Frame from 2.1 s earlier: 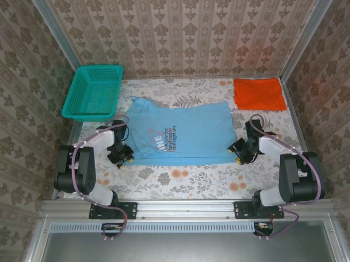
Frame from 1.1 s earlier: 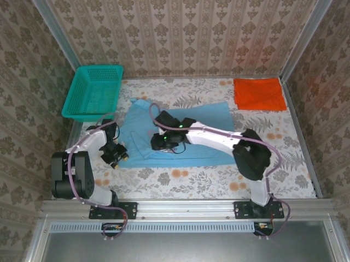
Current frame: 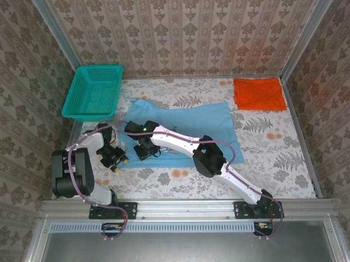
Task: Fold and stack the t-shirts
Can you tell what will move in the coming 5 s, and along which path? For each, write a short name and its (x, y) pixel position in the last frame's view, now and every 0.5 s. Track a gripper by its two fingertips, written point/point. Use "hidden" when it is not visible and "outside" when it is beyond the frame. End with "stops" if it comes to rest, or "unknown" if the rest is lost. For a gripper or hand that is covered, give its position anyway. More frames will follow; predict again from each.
light blue t-shirt: (178, 136) (178, 136) (178, 136) (178, 136) (178, 136) (176, 138) (176, 138) (176, 141) (178, 148) (177, 151) (179, 151)
robot's left gripper: (119, 169)/(124, 164) (119, 169)/(124, 164) (119, 169)/(124, 165) (119, 169)/(124, 165) (116, 170)/(121, 165) (121, 143)/(129, 139) (129, 159)/(136, 156) (129, 164)/(135, 161) (131, 174)/(138, 173) (130, 168)/(139, 166) (134, 159)/(143, 158)
robot's right gripper: (144, 157)/(150, 154) (148, 155)/(150, 155) (150, 146)/(150, 146) (155, 139)/(155, 139) (170, 129)/(176, 129) (197, 138)/(203, 139) (227, 156)/(231, 159) (231, 165)/(234, 168) (239, 178)/(240, 181) (234, 163)/(236, 165) (225, 170)/(227, 172)

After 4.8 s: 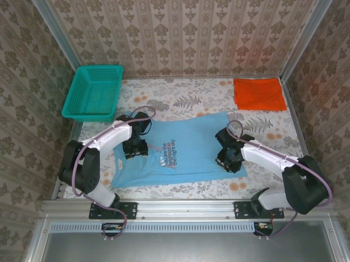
light blue t-shirt: (178, 151) (182, 152) (186, 153) (191, 154) stops
robot's left gripper: (133, 158)/(142, 156) (138, 157)/(147, 156) (147, 154)/(155, 153) (142, 142)/(154, 139) (140, 106)/(152, 101) (138, 110)/(148, 104) (141, 111)/(148, 106) (142, 111)/(149, 107) (144, 111)/(147, 108) (147, 109)/(148, 109) (149, 109)/(149, 109)
robot's right gripper: (222, 166)/(224, 168) (227, 171)/(228, 173) (235, 177)/(235, 178) (237, 171)/(240, 180) (233, 123)/(242, 133) (244, 124)/(252, 130) (243, 121)/(252, 127) (243, 117)/(249, 121) stops

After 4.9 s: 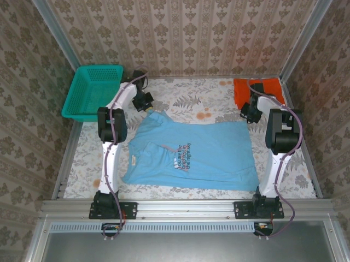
light blue t-shirt: (191, 154) (191, 154) (191, 154) (191, 154) (191, 154) (191, 154) (191, 154) (191, 157) (191, 160) (191, 163) (191, 164)
robot's left gripper: (149, 109)/(149, 109) (150, 108)/(150, 108) (150, 108)/(150, 108) (151, 108)/(151, 108) (151, 108)/(151, 108) (150, 103)/(150, 103) (146, 105)/(146, 105) (143, 119)/(143, 119) (139, 126)/(139, 126) (134, 148)/(134, 147) (123, 142)/(130, 138)
robot's right gripper: (243, 118)/(246, 120) (242, 117)/(247, 120) (245, 120)/(250, 123) (245, 120)/(250, 123) (244, 121)/(247, 123) (243, 120)/(244, 121) (246, 121)/(246, 122) (250, 135)/(251, 135) (252, 139)/(252, 139) (252, 152)/(253, 152) (255, 146)/(259, 152)

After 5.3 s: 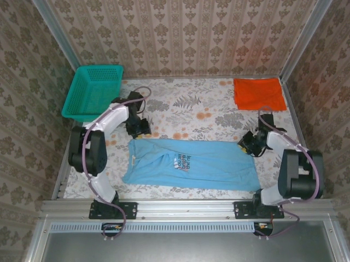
robot's left gripper: (141, 137)/(147, 135) (136, 139)/(143, 138) (133, 136)/(133, 136) (124, 127)/(132, 125) (146, 129)/(151, 128) (146, 133)/(150, 132) (146, 133)/(150, 132) (146, 133)/(150, 132) (145, 133)/(149, 132) (145, 132)/(149, 132) (143, 129)/(149, 128)
robot's right gripper: (239, 146)/(242, 148) (237, 143)/(239, 145) (239, 141)/(242, 144) (237, 128)/(244, 135) (179, 128)/(184, 130) (160, 136)/(165, 137) (158, 138)/(162, 139) (160, 141)/(162, 142) (161, 146)/(161, 146) (168, 159)/(170, 158) (176, 158)/(184, 158)

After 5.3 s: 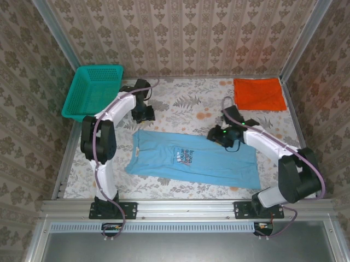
light blue t-shirt: (194, 159) (194, 158) (200, 146) (203, 140) (203, 137) (192, 135) (176, 133) stops
robot's left gripper: (145, 122)/(151, 121) (158, 138)/(164, 136) (172, 114)/(178, 113) (192, 98)/(203, 96) (161, 98)/(176, 94) (134, 121)/(149, 114) (127, 117)/(141, 109) (138, 124)/(152, 119) (143, 174)/(153, 171) (145, 184)/(154, 180) (147, 182)/(153, 180)
robot's right gripper: (208, 139)/(215, 142) (237, 147)/(243, 152) (237, 148)/(245, 155) (224, 158)/(231, 161) (209, 163)/(214, 165) (185, 161)/(189, 164) (148, 152)/(155, 156) (177, 131)/(187, 137) (197, 172)/(204, 174) (196, 180)/(202, 181) (194, 179)/(200, 180)

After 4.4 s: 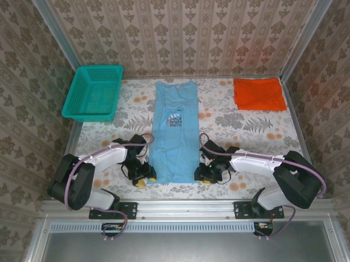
light blue t-shirt: (175, 133) (175, 133) (176, 134) (177, 134) (178, 126) (177, 118) (177, 116) (177, 116) (177, 120) (179, 128) (180, 136)
robot's left gripper: (145, 185)/(154, 181) (147, 182)/(154, 179) (150, 181)/(150, 181) (150, 184)/(150, 184) (156, 155)/(156, 155) (156, 124)/(156, 124) (156, 119)/(156, 119) (145, 118)/(152, 112) (165, 134)/(170, 132) (157, 158)/(162, 156) (146, 156)/(157, 152)
robot's right gripper: (196, 180)/(203, 182) (194, 180)/(201, 181) (195, 180)/(195, 180) (199, 184)/(200, 184) (201, 154)/(201, 154) (198, 124)/(198, 124) (196, 119)/(197, 120) (203, 114)/(208, 123) (187, 135)/(189, 136) (192, 154)/(193, 154) (197, 166)/(201, 169)

